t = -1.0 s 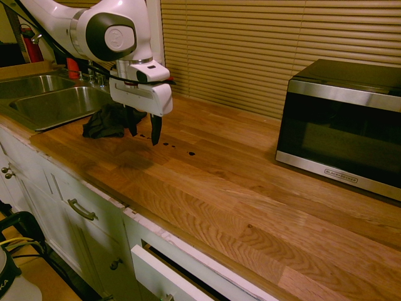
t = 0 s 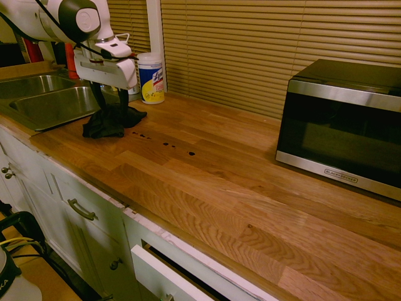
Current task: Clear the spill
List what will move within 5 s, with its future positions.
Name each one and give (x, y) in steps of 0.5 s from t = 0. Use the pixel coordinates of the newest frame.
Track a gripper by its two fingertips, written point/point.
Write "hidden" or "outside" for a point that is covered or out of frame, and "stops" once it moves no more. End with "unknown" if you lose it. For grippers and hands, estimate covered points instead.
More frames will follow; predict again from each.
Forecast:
dark cloth: (112, 122) (112, 122) (112, 122) (112, 122) (112, 121) (114, 122) (121, 124) (137, 131) (158, 140) (180, 151) (199, 162)
robot gripper: (106, 116)/(123, 119) (104, 117)/(121, 119) (103, 117)/(119, 119) (103, 119)/(118, 120) (106, 120)/(115, 121) (110, 121)/(115, 122) (119, 123)/(123, 124) (135, 128)/(140, 130) (158, 136)/(163, 138) (180, 145)/(186, 148) (200, 156)/(207, 159)

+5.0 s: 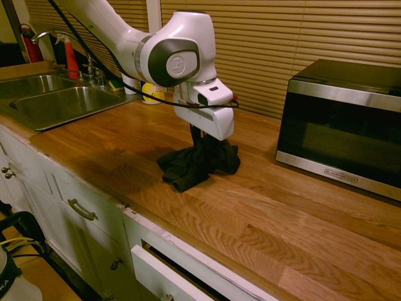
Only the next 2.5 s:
dark cloth: (199, 162) (180, 147) (151, 132) (135, 125) (122, 119) (112, 115)
robot gripper: (200, 156)/(207, 159) (176, 135)/(181, 137) (145, 120)/(150, 122) (129, 114)/(134, 116) (115, 109)/(120, 110) (104, 105)/(109, 105)

